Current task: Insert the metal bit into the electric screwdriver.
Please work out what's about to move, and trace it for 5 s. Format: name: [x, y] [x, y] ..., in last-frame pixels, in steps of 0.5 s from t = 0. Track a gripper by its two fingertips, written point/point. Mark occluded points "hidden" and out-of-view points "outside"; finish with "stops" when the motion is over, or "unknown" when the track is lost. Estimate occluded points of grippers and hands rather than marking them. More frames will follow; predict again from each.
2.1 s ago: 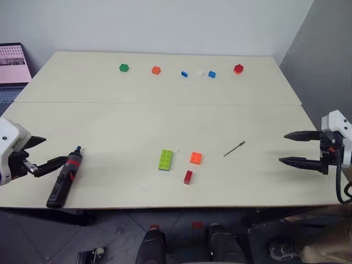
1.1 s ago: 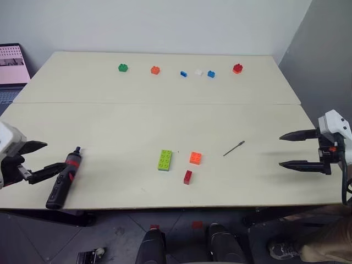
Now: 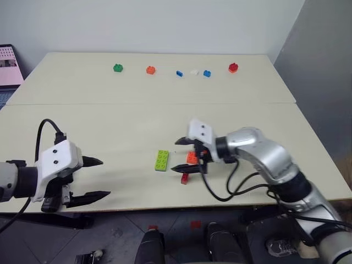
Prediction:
lime green and blue brick: [162, 161] [159, 161] [158, 161] [176, 157] [223, 146] [271, 135] [285, 135] stops
left gripper: [103, 163]/[111, 193] [109, 162]/[116, 192] [109, 164]/[115, 194] [117, 158]/[124, 188] [140, 144]/[148, 174] [162, 130]/[172, 160] [167, 131]/[177, 162] [164, 134]/[173, 163] [159, 136]/[168, 165] [147, 145]/[155, 174] [140, 156]/[147, 185]
right gripper: [174, 144]/[171, 169] [165, 148]/[161, 170] [159, 150]/[155, 171] [175, 148]/[170, 167] [222, 140]/[215, 153] [268, 131]/[260, 140] [281, 130]/[272, 138] [284, 127]/[270, 137] [285, 125]/[268, 135] [251, 133]/[240, 150] [213, 143]/[206, 161]

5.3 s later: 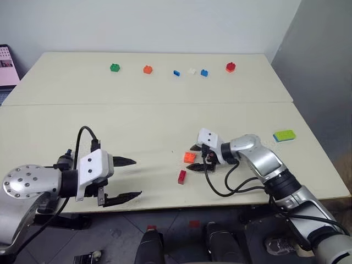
orange square brick: [189, 158] [193, 152] [257, 141] [282, 147] [290, 156] [288, 156] hidden [289, 157] [289, 157] hidden [293, 158]
narrow red brick: [181, 177] [183, 177] [184, 177] [184, 177] [183, 177] [182, 177] [182, 177] [182, 176] [184, 171] [237, 153] [268, 153]
left gripper: [136, 162]/[142, 192] [143, 154]/[149, 184] [162, 143]/[167, 174] [173, 137]/[179, 169] [180, 133]/[186, 166] [149, 152]/[155, 180] [129, 172]/[133, 202] [132, 173]/[135, 204] [146, 159]/[150, 191] [169, 145]/[173, 178] [183, 144]/[186, 177]
right gripper: [190, 149]/[186, 167] [192, 146]/[188, 158] [256, 137]/[251, 144] [281, 143]/[273, 148] [290, 150]/[281, 156] [271, 134]/[259, 156] [207, 158]/[207, 185] [183, 163]/[178, 185] [185, 164]/[180, 178] [236, 149]/[231, 158] [267, 150]/[259, 156]

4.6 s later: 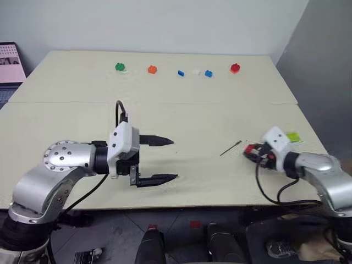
narrow red brick: [250, 149] [272, 153] stops
left gripper: [174, 142]/[178, 175] [185, 144]/[188, 178] [185, 144]/[188, 177] [151, 139]/[161, 166] [117, 135]/[135, 155] [76, 135]/[103, 147] [66, 135]/[92, 147] [55, 134]/[81, 147] [51, 137]/[76, 149] [58, 140]/[82, 151] [65, 143]/[89, 153]
right gripper: [249, 146]/[244, 153] [271, 151]/[263, 156] [278, 146]/[261, 158] [264, 137]/[253, 155] [250, 129]/[245, 153] [229, 125]/[233, 156] [218, 129]/[225, 159] [208, 132]/[217, 163] [201, 134]/[212, 166] [200, 132]/[211, 165] [199, 130]/[210, 164]

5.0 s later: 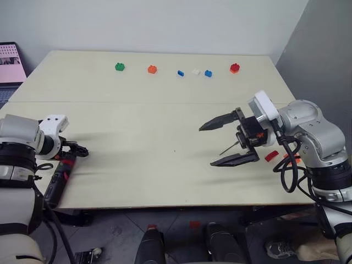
orange square brick: [293, 158] [293, 158] [293, 158] [295, 160] [293, 159] [289, 157] [286, 155] [284, 154] [282, 153] [283, 154] [286, 155]
narrow red brick: [272, 156] [272, 156] [272, 156] [274, 157] [272, 156] [268, 155] [266, 154] [264, 152] [262, 152] [263, 152] [266, 153]
black electric screwdriver: [61, 179] [61, 179] [61, 178] [149, 135] [176, 124] [174, 127] [171, 128] [169, 129] [167, 129] [168, 130] [172, 129]
thin metal bit: [230, 147] [230, 147] [230, 147] [233, 148] [231, 147] [228, 147] [226, 147] [224, 147] [223, 146] [224, 144] [225, 137]
left gripper: [65, 143]/[89, 153] [64, 147]/[85, 157] [64, 151]/[80, 158] [154, 113]/[164, 119] [178, 105]/[190, 110] [171, 109]/[183, 116] [168, 110]/[180, 117] [166, 111]/[178, 118] [163, 112]/[175, 118] [164, 113]/[177, 119] [168, 111]/[181, 118]
right gripper: [199, 130]/[210, 164] [199, 131]/[211, 165] [199, 131]/[210, 164] [219, 114]/[221, 147] [223, 106]/[217, 135] [221, 109]/[213, 138] [227, 125]/[229, 152] [226, 136]/[233, 153] [223, 142]/[228, 148] [223, 142]/[226, 145] [222, 136]/[223, 138]

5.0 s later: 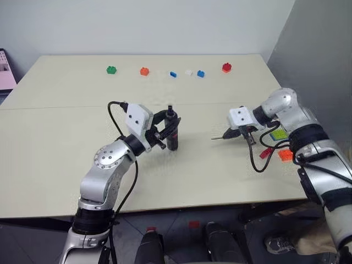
black electric screwdriver: [172, 129] [192, 133] [192, 133] [192, 133] [193, 135] [199, 142] [199, 148] [196, 149] stops
thin metal bit: [225, 137] [228, 113] [223, 89] [216, 85] [220, 83] [218, 86] [212, 96] [208, 101] [202, 108] [199, 112] [199, 120]
left gripper: [168, 111]/[181, 118] [190, 114]/[202, 123] [190, 115]/[202, 123] [191, 114]/[203, 122] [194, 117]/[205, 126] [201, 123]/[211, 135] [202, 130]/[211, 144] [199, 131]/[207, 146] stops
right gripper: [222, 136]/[223, 138] [227, 116]/[227, 118] [221, 92]/[221, 95] [214, 90]/[213, 93] [216, 89]/[216, 91] [215, 92]/[214, 95] [210, 102]/[210, 104] [205, 106]/[205, 109] [199, 113]/[199, 116] [197, 114]/[197, 117] [197, 122]/[197, 125]

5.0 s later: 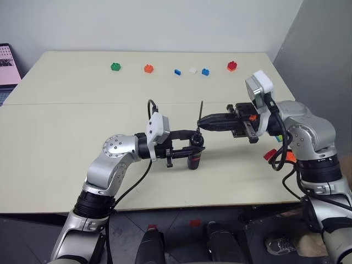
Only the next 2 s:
black electric screwdriver: [196, 150] [184, 133] [170, 113] [165, 118] [164, 124]
thin metal bit: [199, 120] [196, 105] [191, 86] [196, 108] [200, 129]
left gripper: [197, 133]/[206, 148] [188, 117]/[196, 132] [176, 97]/[184, 111] [175, 109]/[181, 122] [179, 120]/[180, 135]
right gripper: [197, 122]/[197, 125] [211, 114]/[210, 125] [227, 104]/[225, 126] [235, 108]/[231, 131] [237, 114]/[234, 139]

